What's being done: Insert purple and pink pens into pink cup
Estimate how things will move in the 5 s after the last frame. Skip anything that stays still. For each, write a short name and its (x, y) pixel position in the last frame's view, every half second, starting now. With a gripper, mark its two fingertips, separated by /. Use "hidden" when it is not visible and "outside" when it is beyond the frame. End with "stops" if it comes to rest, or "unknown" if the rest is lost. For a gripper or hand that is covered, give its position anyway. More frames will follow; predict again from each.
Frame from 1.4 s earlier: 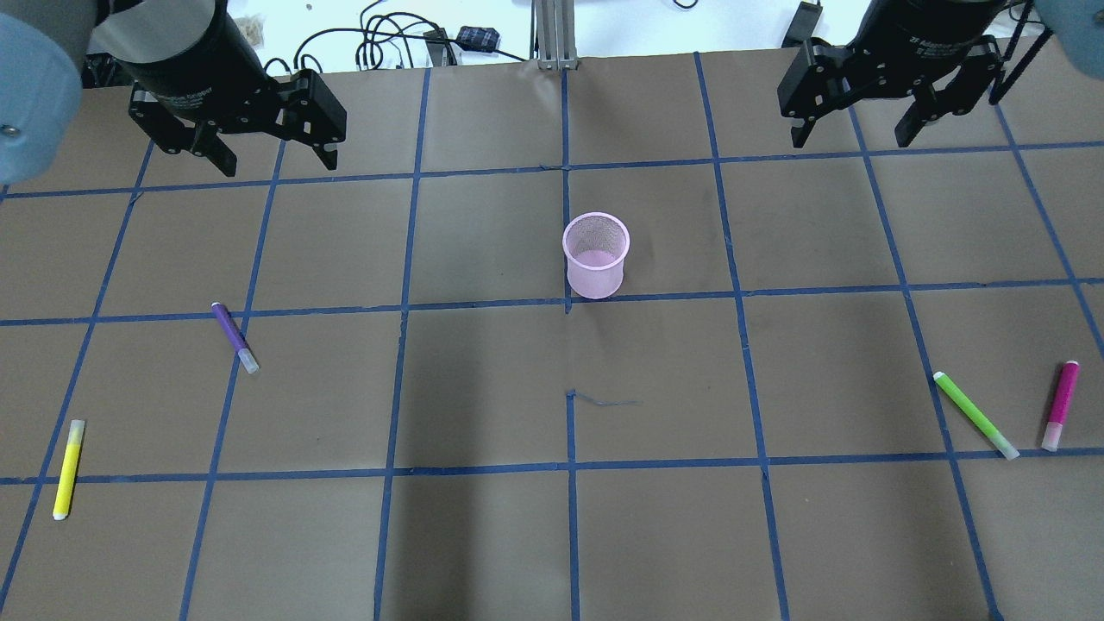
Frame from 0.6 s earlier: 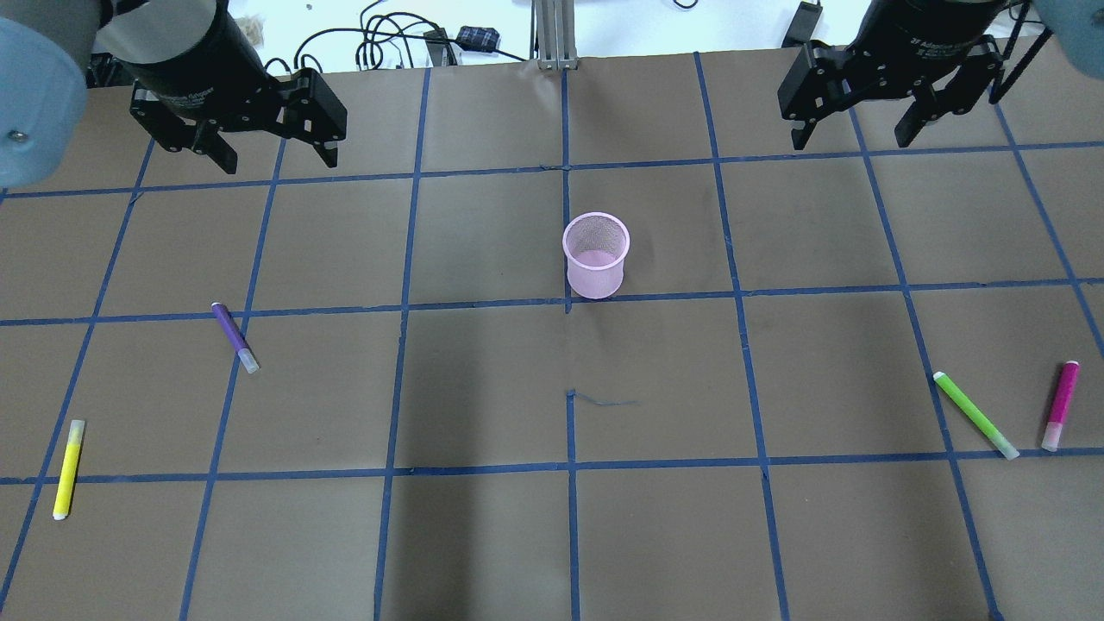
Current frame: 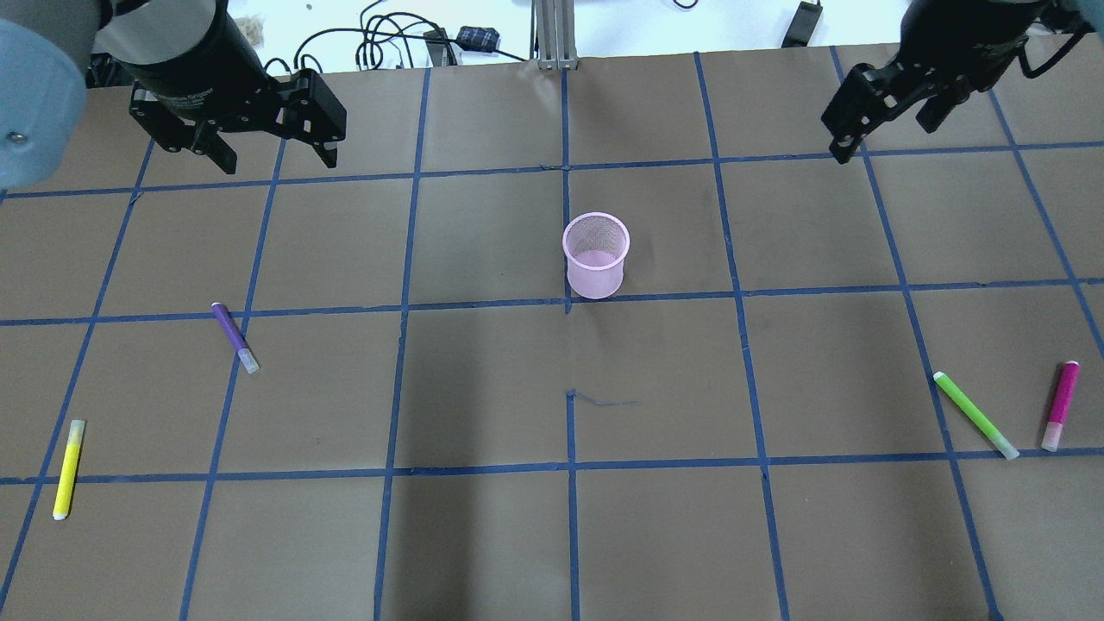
pink pen: (1061, 405) (1061, 405) (1061, 405) (1061, 405) (1061, 405) (1061, 405) (1061, 405) (1059, 405) (1049, 403) (1056, 400) (1093, 363)
robot's left gripper: (239, 166)/(331, 160) (239, 166)/(330, 160) (239, 167)/(330, 161) (239, 168)/(331, 163) (225, 171)/(319, 167) (197, 192)/(288, 181) (198, 241)/(268, 213) (193, 297)/(250, 262) (191, 330)/(240, 290) (209, 329)/(248, 291) (218, 326)/(245, 301)
robot's right gripper: (840, 154)/(924, 124) (1042, 184)/(1094, 135) outside outside outside outside/(1072, 347) outside/(1061, 352) outside/(1062, 356) (1085, 383)/(1074, 373) (1097, 383)/(1086, 373) outside

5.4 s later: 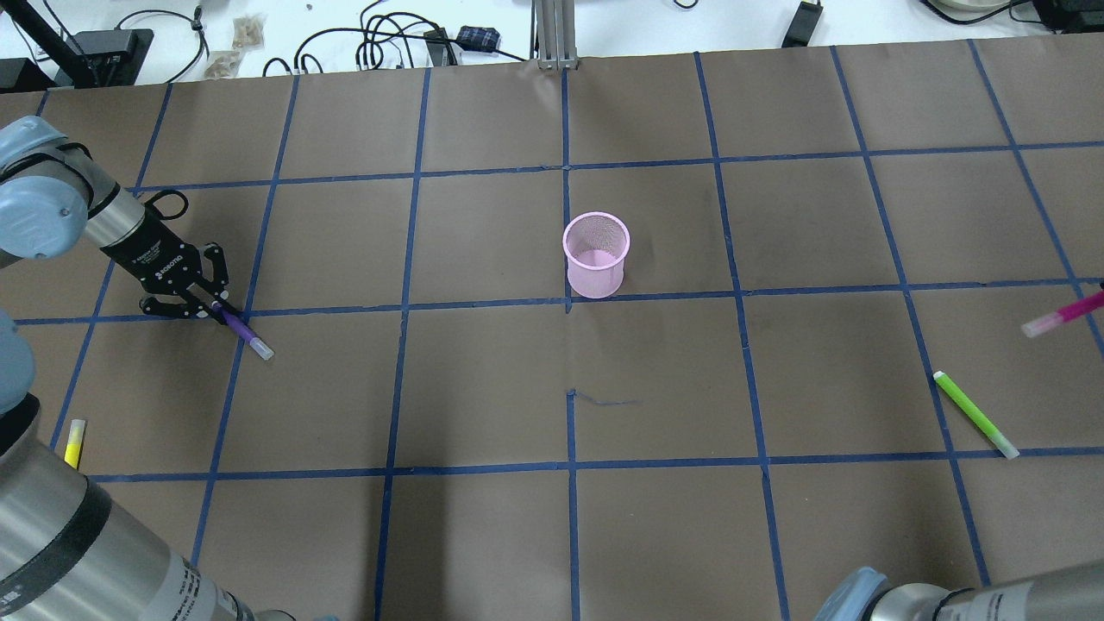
purple pen: (243, 331) (235, 318) (227, 303) (232, 280) (247, 259) (262, 246) (277, 233) (314, 209) (394, 162) (484, 159) (535, 174)
pink pen: (1068, 312) (895, 258) (726, 207) (656, 209) (625, 216) (607, 238) (589, 259) stops
robot's left gripper: (222, 322)/(235, 310) (219, 314)/(228, 307) (207, 289)/(216, 281) (209, 262)/(218, 255) (225, 240)/(235, 232) (250, 218)/(261, 211) (254, 209)/(264, 202) (288, 185)/(299, 177) (374, 140)/(385, 132) (457, 130)/(468, 121) (513, 146)/(524, 139)
robot's right gripper: outside (954, 225)/(945, 212) (773, 203)/(770, 190) (671, 215)/(672, 203) (650, 214)/(651, 202) (645, 221)/(646, 210) (645, 239)/(649, 211) (652, 229)/(661, 169) (754, 172)/(782, 110) (803, 164)/(878, 122) (766, 177)/(857, 152)

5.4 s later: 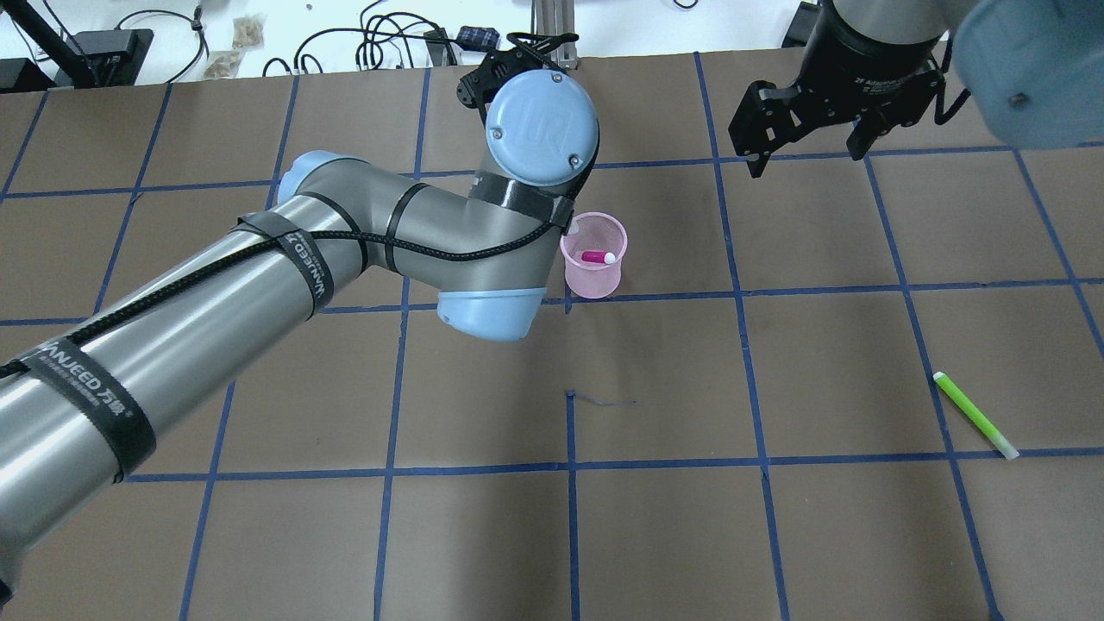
robot's left gripper: (533, 166)/(544, 159) (547, 188)/(558, 182) (552, 197)/(563, 192) (546, 205)/(574, 191) (502, 182)/(564, 155) (361, 156)/(431, 142) (230, 179)/(311, 165) (250, 179)/(344, 174) (204, 176)/(296, 160) (192, 189)/(285, 179) (208, 186)/(300, 179)
robot's right gripper: (756, 170)/(850, 153) (754, 165)/(849, 156) (749, 149)/(843, 144) (745, 147)/(839, 143) (744, 148)/(837, 144) (745, 148)/(838, 145) (744, 144)/(837, 141) (747, 127)/(842, 124) stops

